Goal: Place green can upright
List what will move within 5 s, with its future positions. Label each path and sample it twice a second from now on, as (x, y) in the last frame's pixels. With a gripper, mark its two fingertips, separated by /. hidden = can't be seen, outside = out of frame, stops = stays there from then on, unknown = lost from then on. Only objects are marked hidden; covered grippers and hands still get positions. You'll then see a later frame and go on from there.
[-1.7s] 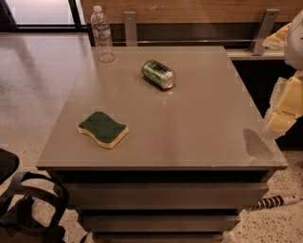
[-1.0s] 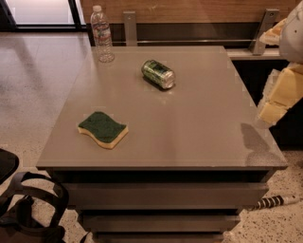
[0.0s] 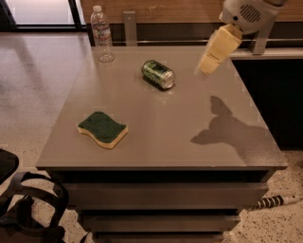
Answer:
robot gripper: (199, 76)/(221, 17) (174, 59)/(201, 6) (157, 56)/(190, 5) (148, 60)/(184, 12) (142, 65)/(178, 23) (138, 71)/(176, 35) (137, 69)/(176, 38) (137, 67)/(176, 43) (138, 70)/(177, 47) (138, 74)/(177, 50) (134, 81)/(172, 55)

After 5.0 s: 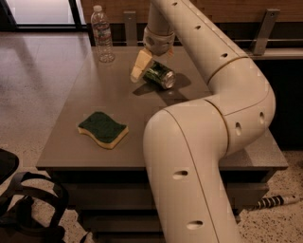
green can: (159, 75) (159, 75) (158, 74) (157, 73) (156, 73) (167, 62) (180, 52) (193, 46) (197, 41) (194, 38) (187, 39)
robot gripper: (134, 81)/(172, 55) (136, 83)/(170, 60) (138, 82)/(167, 62) (139, 81)/(163, 63) (141, 79)/(160, 64) (151, 68)/(168, 53) (163, 56)/(175, 44) (177, 48)/(185, 36) (180, 43)/(188, 30) (178, 40)/(186, 26) (171, 41)/(178, 27)

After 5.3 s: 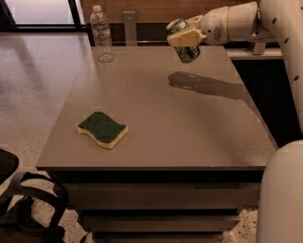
green can: (183, 41) (175, 45) (168, 49) (172, 57) (172, 60) (169, 58) (165, 55) (164, 55) (164, 57) (165, 58) (168, 60)
robot gripper: (168, 41)/(175, 26) (161, 43)/(169, 29) (156, 45)/(163, 34) (159, 52)/(167, 42) (160, 55)/(168, 46) (157, 53)/(165, 44) (152, 50)/(163, 40) (151, 52)/(162, 40) (151, 54)/(163, 42) (153, 55)/(164, 43) (156, 56)/(169, 46)

